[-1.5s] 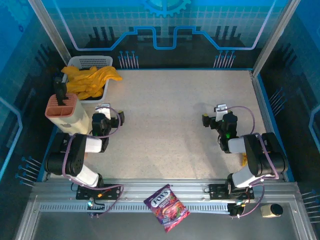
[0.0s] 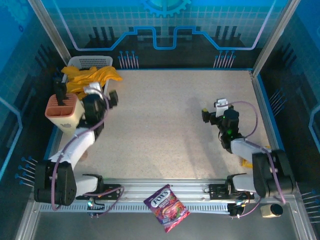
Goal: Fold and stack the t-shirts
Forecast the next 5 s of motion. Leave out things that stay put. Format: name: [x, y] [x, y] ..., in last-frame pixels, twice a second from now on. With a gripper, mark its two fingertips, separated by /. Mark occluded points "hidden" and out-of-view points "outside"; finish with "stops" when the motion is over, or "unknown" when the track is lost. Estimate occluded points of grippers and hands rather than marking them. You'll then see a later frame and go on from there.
orange t-shirt: [89, 81] [89, 81] [89, 81] [89, 81] [90, 79] [99, 76] [119, 86] [143, 101] [156, 116] [161, 121] [161, 121]
robot's left gripper: [93, 95]/[112, 92] [90, 74]/[106, 68] [84, 86]/[98, 79] [88, 87]/[96, 83] [94, 77]/[94, 77] [108, 51]/[108, 51] [158, 90]/[158, 90] [194, 114]/[195, 114] [196, 126]/[210, 130] [133, 111]/[149, 108] [114, 120]/[128, 117]
robot's right gripper: [206, 109]/[223, 106] [205, 96]/[222, 93] [203, 103]/[219, 100] [203, 104]/[218, 101] [204, 102]/[220, 98] [207, 102]/[223, 99] [211, 101]/[228, 99] [213, 101]/[230, 100] [216, 101]/[232, 102] [198, 108]/[211, 108] [179, 120]/[189, 119]

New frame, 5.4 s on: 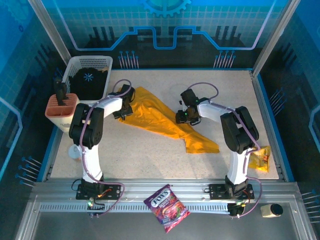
orange t-shirt: [161, 121] [170, 117] [172, 121] [168, 132] [167, 132] [167, 132] [170, 132] [174, 133] [179, 134] stops
robot's left gripper: [118, 115]/[124, 114] [121, 115]/[121, 115] [121, 123]/[121, 122] [120, 138]/[120, 137] [118, 137]/[118, 137] [118, 138]/[119, 137] [118, 138]/[119, 138] [119, 138]/[119, 138] [116, 138]/[124, 136] [114, 140]/[131, 136] [122, 144]/[139, 141]
robot's right gripper: [179, 121]/[186, 121] [189, 116]/[189, 116] [204, 114]/[204, 114] [193, 139]/[206, 139] [192, 119]/[200, 121] [186, 128]/[187, 128] [208, 110]/[208, 110] [221, 112]/[221, 112] [214, 113]/[226, 117] [204, 143]/[215, 146] [200, 156]/[207, 157]

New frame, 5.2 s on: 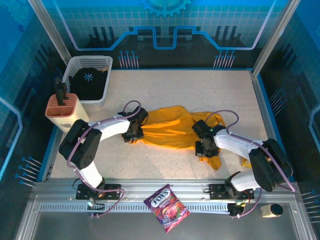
orange t-shirt: [181, 133] [179, 116] [177, 99] [179, 98] [178, 98] [179, 98] [180, 98] [182, 103] [183, 101] [181, 101] [179, 101]
robot's left gripper: [130, 139]/[138, 137] [133, 119]/[134, 119] [132, 89]/[132, 89] [133, 90]/[147, 87] [121, 91]/[137, 88] [132, 113]/[147, 111] [125, 120]/[141, 118] [118, 121]/[135, 120] [130, 121]/[145, 121] [126, 112]/[141, 108] [129, 107]/[141, 102]
robot's right gripper: [203, 154]/[203, 154] [212, 116]/[212, 116] [210, 80]/[210, 79] [205, 81]/[211, 80] [194, 97]/[205, 96] [181, 117]/[192, 114] [187, 105]/[187, 104] [190, 88]/[190, 88] [192, 104]/[201, 101] [174, 115]/[183, 114] [172, 113]/[177, 113]

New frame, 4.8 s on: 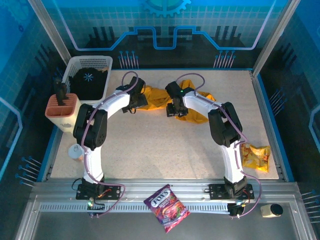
orange t-shirt: [179, 101] [179, 101] [175, 105] [179, 118] [174, 121] [169, 124] [163, 127] [165, 126] [168, 124] [171, 122] [174, 120]
robot's left gripper: [128, 108]/[141, 103] [132, 106]/[132, 106] [124, 96]/[124, 96] [121, 100]/[121, 100] [111, 121]/[111, 121] [99, 120]/[116, 115] [118, 121]/[132, 119] [123, 130]/[136, 129] [122, 130]/[134, 129] [120, 129]/[132, 128] [133, 108]/[148, 107]
robot's right gripper: [171, 115]/[179, 114] [175, 112]/[176, 112] [201, 120]/[202, 120] [201, 151]/[202, 151] [173, 159]/[178, 158] [196, 125]/[204, 128] [204, 122]/[210, 125] [205, 119]/[205, 119] [222, 89]/[223, 89] [215, 98]/[224, 98] [209, 129]/[214, 131]

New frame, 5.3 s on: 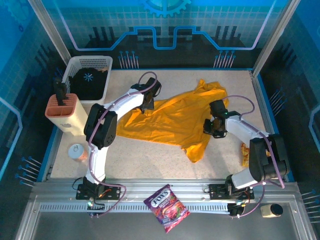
orange t-shirt: [175, 118] [175, 118] [175, 118] [174, 116] [170, 112] [166, 108] [166, 107] [166, 108] [167, 111] [166, 116] [165, 115]
robot's left gripper: [136, 106]/[147, 106] [141, 104]/[148, 104] [140, 106]/[145, 105] [143, 105]/[143, 105] [131, 80]/[131, 80] [116, 77]/[131, 71] [120, 103]/[132, 100] [128, 112]/[136, 111] [132, 123]/[139, 124] [135, 133]/[141, 133] [135, 133]/[142, 133]
robot's right gripper: [206, 131]/[209, 132] [205, 132]/[206, 133] [205, 132]/[206, 133] [205, 132]/[206, 133] [205, 134]/[206, 134] [205, 136]/[206, 137] [189, 138]/[195, 139] [193, 139]/[193, 140] [209, 136]/[209, 137] [199, 127]/[199, 127] [167, 125]/[172, 125]

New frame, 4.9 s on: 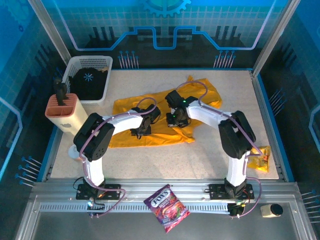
orange t-shirt: [165, 115] [165, 115] [165, 115] [167, 115] [169, 115] [174, 118] stops
robot's left gripper: [136, 133]/[142, 133] [135, 133]/[142, 133] [136, 133]/[142, 133] [136, 133]/[142, 133] [135, 133]/[142, 133] [136, 133]/[142, 133] [135, 133]/[142, 133] [152, 126]/[166, 130] [179, 148]/[192, 152] [187, 144]/[198, 146] [191, 142]/[191, 142]
robot's right gripper: [171, 125]/[173, 125] [190, 121]/[197, 122] [201, 121]/[207, 125] [203, 122]/[204, 122] [221, 117]/[221, 117] [238, 123]/[239, 123] [224, 123]/[233, 125] [214, 147]/[218, 150] [209, 144]/[214, 147] [211, 145]/[212, 145] [219, 141]/[219, 141]

